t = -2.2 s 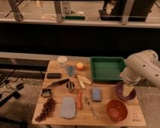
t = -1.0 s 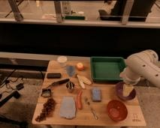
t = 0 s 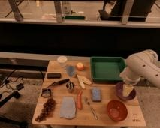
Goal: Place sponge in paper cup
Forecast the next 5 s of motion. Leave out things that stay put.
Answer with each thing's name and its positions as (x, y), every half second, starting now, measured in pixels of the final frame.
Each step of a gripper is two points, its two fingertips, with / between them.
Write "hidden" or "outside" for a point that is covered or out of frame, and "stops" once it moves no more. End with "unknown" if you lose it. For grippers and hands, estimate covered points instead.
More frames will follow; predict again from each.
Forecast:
robot's right gripper: (125, 93)/(120, 75) (125, 93)/(120, 75) (125, 93)/(125, 74) (125, 91)/(128, 73) (125, 90)/(134, 73) (125, 88)/(136, 73) (124, 86)/(138, 74) (124, 84)/(140, 74) (125, 83)/(142, 75) (125, 82)/(144, 77) (126, 82)/(144, 78)

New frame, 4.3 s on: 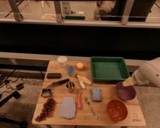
robot's right gripper: (125, 82)/(143, 76) (125, 82)/(144, 78) (126, 82)/(144, 78) (123, 85)/(141, 81) (117, 93)/(133, 87) (107, 99)/(122, 91) (99, 103)/(112, 93) (93, 102)/(106, 92) (90, 100)/(103, 90) (90, 100)/(104, 90) (90, 97)/(103, 89)

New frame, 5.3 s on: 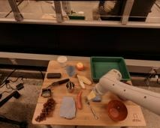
blue sponge: (96, 94) (96, 94) (96, 94) (96, 94) (96, 94) (95, 95) (94, 95) (92, 93) (87, 88) (81, 83) (79, 82)
robot's right gripper: (89, 96)/(102, 89) (87, 95)/(100, 89) (88, 94)/(101, 89) (88, 96)/(101, 91) (89, 96)/(99, 91) (93, 95)/(96, 93) (93, 95)/(96, 93) (92, 92)/(95, 90) (87, 88)/(90, 86) (80, 83)/(83, 81) (79, 81)/(81, 79)

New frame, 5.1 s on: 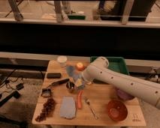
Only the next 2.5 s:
blue sponge: (79, 82) (79, 82) (78, 76) (73, 68) (67, 66) (66, 64)
robot's right gripper: (79, 81)/(81, 79) (79, 81)/(81, 79) (77, 75)/(80, 73) (73, 68)/(76, 66) (66, 66)/(68, 64) (65, 64)/(68, 62)

